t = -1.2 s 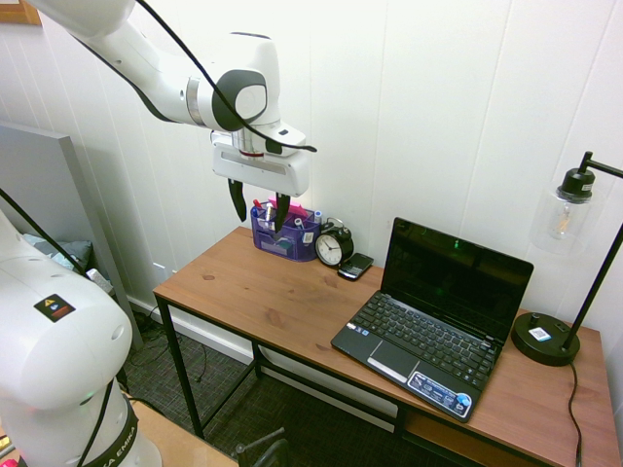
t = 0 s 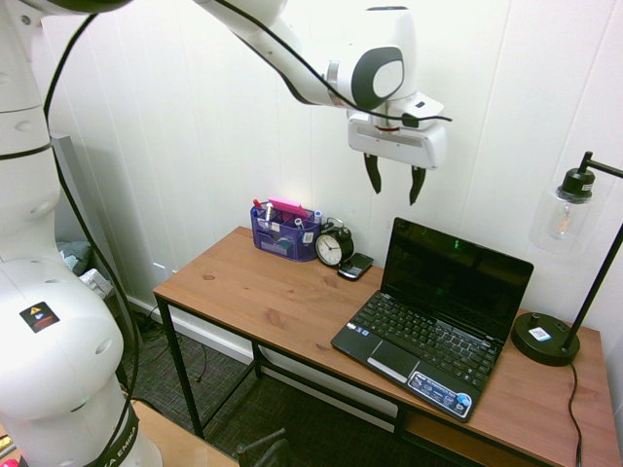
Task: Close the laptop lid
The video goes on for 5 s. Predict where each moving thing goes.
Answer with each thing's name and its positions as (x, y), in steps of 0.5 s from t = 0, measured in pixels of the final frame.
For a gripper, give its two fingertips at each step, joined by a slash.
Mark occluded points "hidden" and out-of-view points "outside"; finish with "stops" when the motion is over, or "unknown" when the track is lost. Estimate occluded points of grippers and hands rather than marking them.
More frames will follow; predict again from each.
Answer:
black laptop lid: (454, 278) (454, 278) (454, 278) (454, 278) (454, 278) (453, 279) (451, 280) (446, 285) (440, 294) (429, 314) (422, 334)
gripper: (412, 200)/(381, 190) (463, 211)/(430, 197) (477, 230)/(445, 214) (474, 240)/(443, 223) (468, 237)/(447, 225) (461, 246)/(452, 241) (452, 250)/(452, 250) (447, 267)/(447, 267) (438, 280)/(438, 280) (424, 303)/(424, 303) (416, 332)/(416, 332)

